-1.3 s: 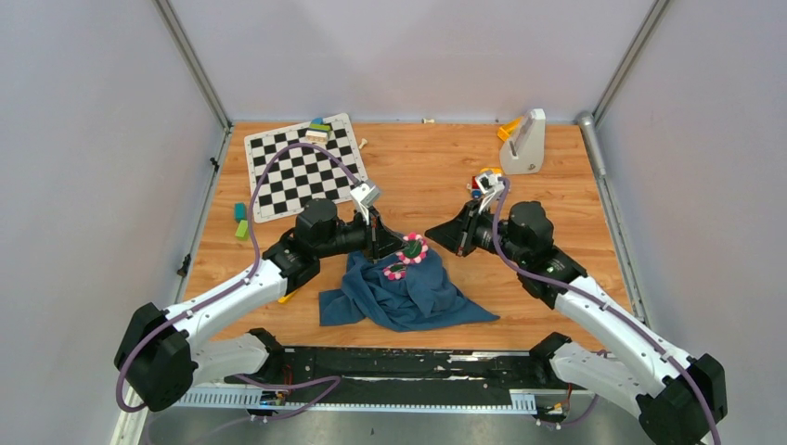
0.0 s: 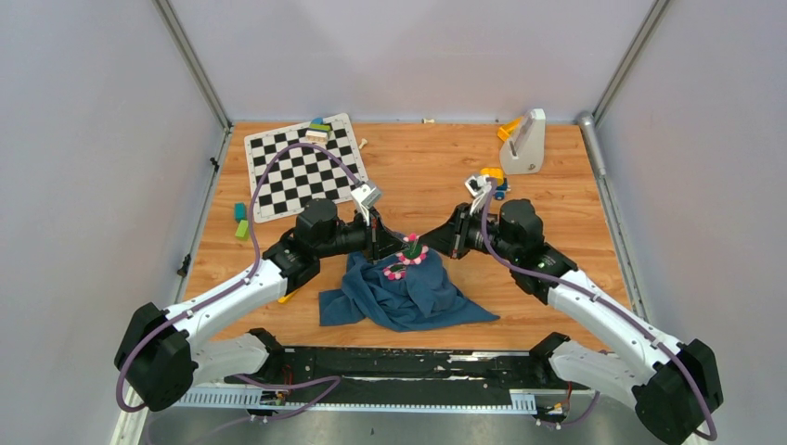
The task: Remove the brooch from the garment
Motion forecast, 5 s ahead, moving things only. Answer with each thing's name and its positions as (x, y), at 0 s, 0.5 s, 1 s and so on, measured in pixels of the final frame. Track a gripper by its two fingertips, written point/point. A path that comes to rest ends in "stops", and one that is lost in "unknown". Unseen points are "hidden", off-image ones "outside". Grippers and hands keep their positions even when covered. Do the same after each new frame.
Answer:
pink flower brooch: (412, 250) (412, 251) (412, 251) (414, 239) (419, 228) (423, 229) (425, 226) (426, 229) (461, 218) (491, 209) (492, 215)
robot's left gripper: (409, 245)/(409, 245) (409, 245)/(409, 245) (407, 249)/(407, 249) (412, 238)/(412, 238) (408, 212)/(408, 212) (422, 230)/(422, 230) (424, 230)/(424, 230) (425, 231)/(425, 232) (423, 217)/(428, 252) (407, 225)/(421, 263) (402, 227)/(419, 262)
robot's right gripper: (419, 239)/(420, 238) (415, 233)/(415, 233) (413, 241)/(413, 241) (438, 224)/(440, 224) (449, 218)/(463, 223) (436, 214)/(444, 227) (433, 217)/(439, 228) (433, 223)/(434, 225) (461, 205)/(461, 206) (524, 209)/(525, 210) (513, 214)/(513, 214)

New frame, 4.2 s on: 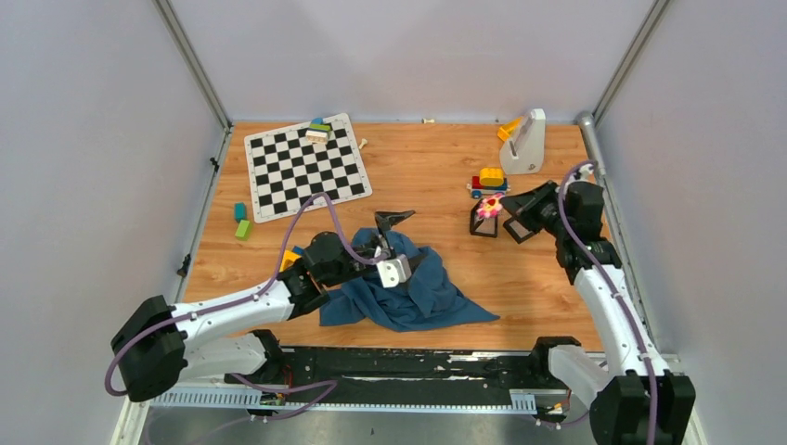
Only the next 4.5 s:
pink flower brooch: (491, 207) (492, 212) (493, 218) (490, 220) stops
robot's left gripper: (416, 214)/(427, 253) (403, 227)/(419, 264) (401, 228)/(418, 263) (401, 229)/(418, 264) (400, 230)/(417, 264) (383, 220)/(406, 249) (301, 202)/(336, 212) (251, 222)/(286, 219) (245, 212)/(277, 207) (258, 212)/(291, 210)
robot's right gripper: (501, 200)/(502, 200) (519, 209)/(520, 210) (506, 210)/(507, 210) (496, 210)/(496, 211) (499, 204)/(506, 216) (506, 188)/(528, 202) (518, 207)/(548, 216) (520, 215)/(551, 220) (512, 219)/(545, 222) (514, 216)/(547, 219)

